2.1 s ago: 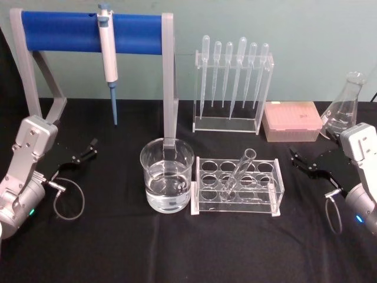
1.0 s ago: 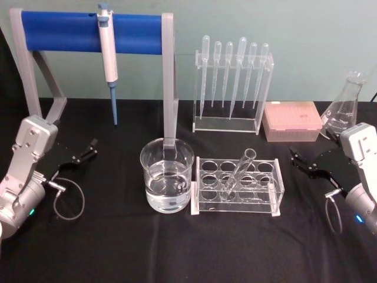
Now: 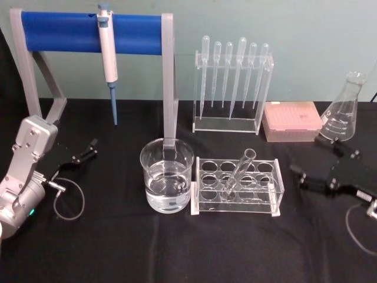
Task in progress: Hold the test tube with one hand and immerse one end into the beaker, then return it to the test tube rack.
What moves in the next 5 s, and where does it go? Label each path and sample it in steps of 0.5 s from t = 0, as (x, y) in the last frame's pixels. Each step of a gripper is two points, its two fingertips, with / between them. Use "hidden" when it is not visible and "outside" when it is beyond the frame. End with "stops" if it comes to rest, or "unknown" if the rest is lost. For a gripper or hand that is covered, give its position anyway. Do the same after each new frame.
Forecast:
glass test tube: (237, 175) (237, 175) (237, 175) (237, 175) (237, 175) (237, 175) (238, 174) (240, 169) (246, 144) (249, 123) (251, 118)
robot's right gripper: (292, 174)/(315, 145) (267, 211)/(280, 173) (249, 191)/(262, 156) (234, 182)/(245, 148) (229, 181)/(240, 148) (230, 175)/(237, 153) (234, 167)/(237, 159) (237, 163)/(239, 155) (242, 130)/(244, 120) (242, 112)/(243, 103) (243, 110)/(244, 100)

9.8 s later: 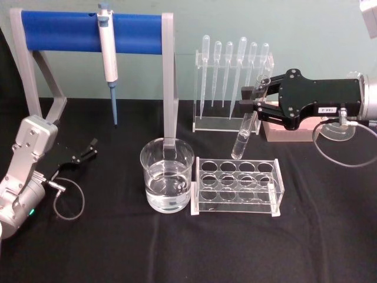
glass test tube: (251, 117) (251, 117) (226, 124) (201, 130) (176, 137) (174, 149) (172, 162) stops
robot's right gripper: (243, 108)/(245, 98) (243, 108)/(245, 98) (212, 87)/(213, 77) (175, 102)/(176, 92) (166, 131)/(167, 122) (162, 152)/(163, 143) (163, 158)/(164, 149) stops

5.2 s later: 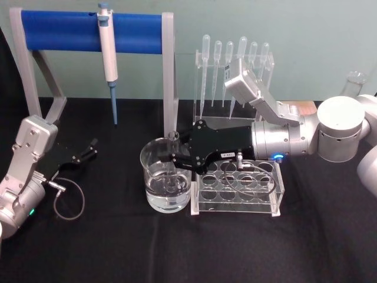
glass test tube: (172, 162) (172, 162) (172, 162) (172, 162) (172, 162) (172, 162) (172, 162) (172, 160) (174, 146) (188, 129) (214, 127)
robot's right gripper: (163, 158)/(164, 149) (163, 158)/(164, 149) (163, 158)/(164, 149) (163, 158)/(164, 149) (163, 158)/(164, 149) (163, 158)/(164, 149) (163, 158)/(164, 149) (163, 158)/(164, 149) (164, 146)/(166, 136) (170, 113)/(171, 102) (193, 111)/(194, 99)

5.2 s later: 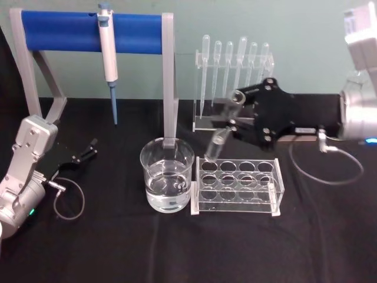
glass test tube: (224, 126) (230, 141) (235, 156) (240, 169) (238, 174) (237, 176) (235, 176) stops
robot's right gripper: (216, 123)/(218, 111) (241, 144)/(243, 132) (235, 155)/(238, 144) (232, 168)/(235, 157) (233, 173)/(235, 163) (232, 175)/(235, 161) (229, 184)/(237, 151) (231, 166)/(244, 125) (261, 111)/(295, 87) (273, 129)/(310, 115) (273, 130)/(310, 116)

